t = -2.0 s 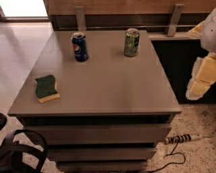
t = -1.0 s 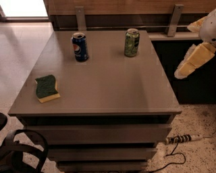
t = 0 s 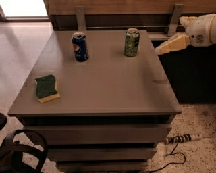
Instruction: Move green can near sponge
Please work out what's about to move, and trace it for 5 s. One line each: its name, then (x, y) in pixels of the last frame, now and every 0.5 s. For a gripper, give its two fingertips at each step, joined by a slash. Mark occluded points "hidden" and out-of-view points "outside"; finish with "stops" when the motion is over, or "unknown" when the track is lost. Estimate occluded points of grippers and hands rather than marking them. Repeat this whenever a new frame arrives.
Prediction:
robot gripper: (157, 51)/(181, 19) (155, 48)/(179, 19) (151, 47)/(174, 20) (149, 46)/(172, 20) (141, 43)/(162, 22) (136, 42)/(156, 23) (132, 43)/(152, 24) (128, 43)/(147, 25) (124, 43)/(140, 27) (124, 38)/(133, 29) (124, 38)/(133, 30)

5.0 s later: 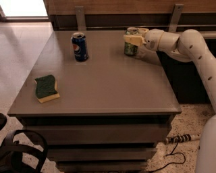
green soda can: (132, 42) (130, 41) (127, 41) (124, 40) (116, 44) (104, 52) (94, 59) (87, 67) (82, 75) (80, 78) (79, 78)
robot gripper: (124, 38)/(133, 30) (122, 37)/(131, 29) (119, 37)/(128, 28) (116, 37)/(125, 26) (107, 41)/(116, 30) (95, 50)/(105, 37) (84, 58)/(93, 43) (76, 67)/(85, 51) (71, 74)/(80, 57) (68, 77)/(77, 61) (67, 77)/(76, 61)

